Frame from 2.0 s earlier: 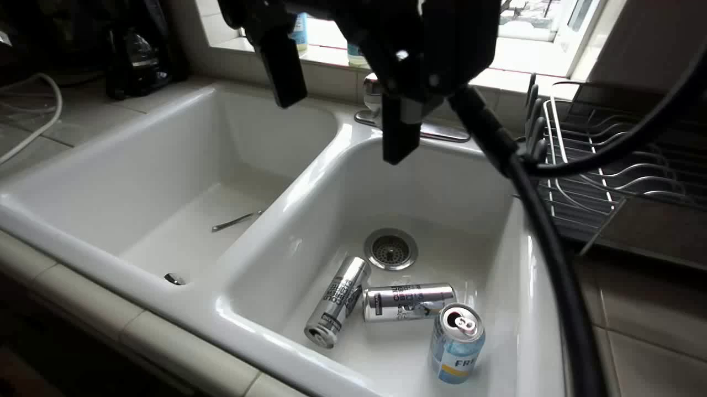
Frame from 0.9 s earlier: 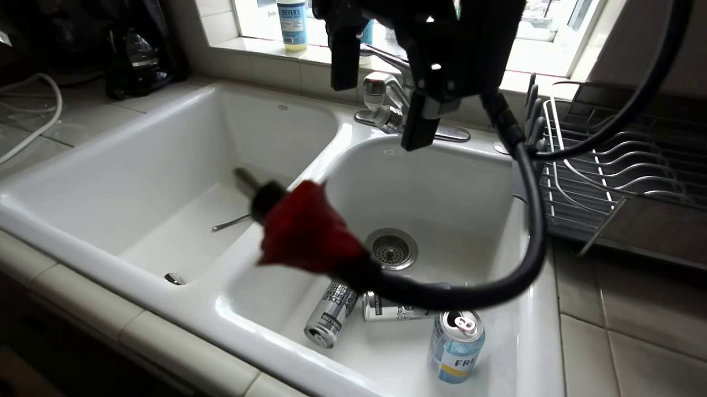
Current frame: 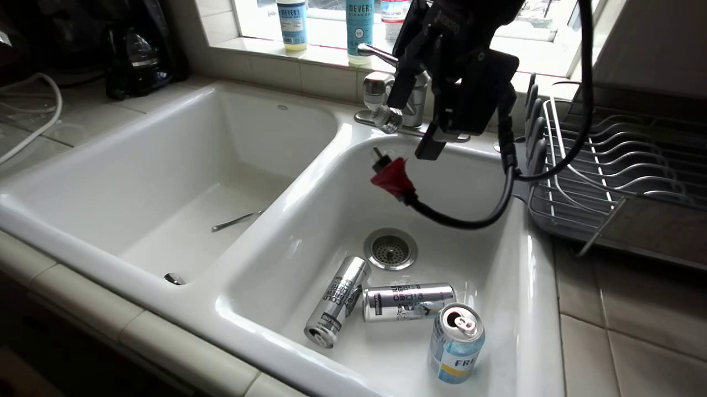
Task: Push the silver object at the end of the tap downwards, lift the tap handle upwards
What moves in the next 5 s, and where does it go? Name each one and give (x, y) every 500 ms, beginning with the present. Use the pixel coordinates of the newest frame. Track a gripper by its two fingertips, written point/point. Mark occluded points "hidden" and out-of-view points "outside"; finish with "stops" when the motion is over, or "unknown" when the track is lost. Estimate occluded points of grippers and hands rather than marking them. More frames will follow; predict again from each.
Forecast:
silver tap nozzle: (387, 119) (387, 119) (387, 119) (387, 119) (384, 121) (373, 126) stops
black robot gripper: (395, 106)/(425, 157) (399, 107)/(425, 156) (392, 106)/(414, 153) (400, 104)/(420, 151) (400, 113)/(419, 160) (397, 125)/(418, 170) (413, 117)/(435, 162) outside outside (313, 24)/(366, 56) (306, 16)/(363, 43)

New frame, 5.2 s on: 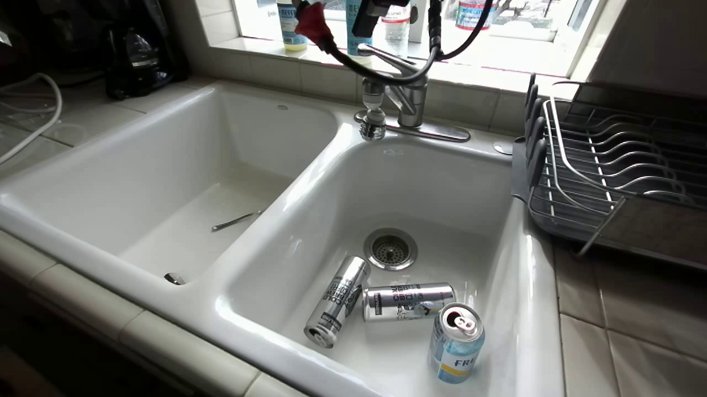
black robot gripper: (303, 11)/(361, 35) (301, 19)/(354, 39) (306, 19)/(351, 38) (336, 13)/(361, 44) (355, 32)/(380, 57) (358, 37)/(381, 58) (361, 42)/(382, 60) (365, 45)/(383, 60) (374, 36)/(389, 49) (381, 18)/(396, 32) (372, 5)/(403, 20)

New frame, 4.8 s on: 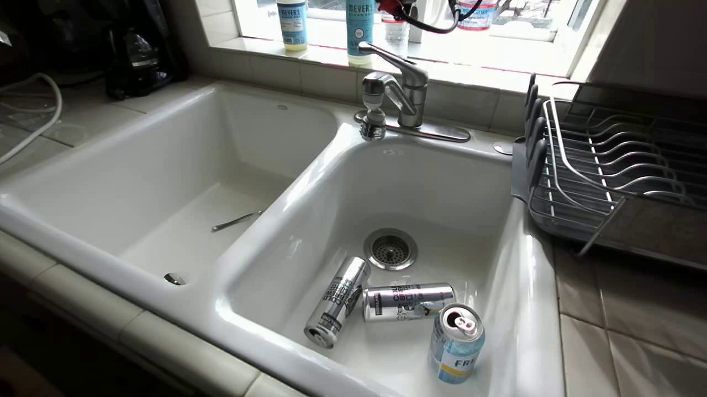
black robot gripper: (382, 4)/(400, 19) (351, 13)/(398, 28) (311, 44)/(367, 50) (321, 52)/(378, 38) (330, 54)/(384, 33) (339, 56)/(389, 28) (363, 57)/(413, 21) (376, 49)/(424, 10) (376, 43)/(424, 6) (376, 38)/(423, 3) (376, 33)/(423, 0)

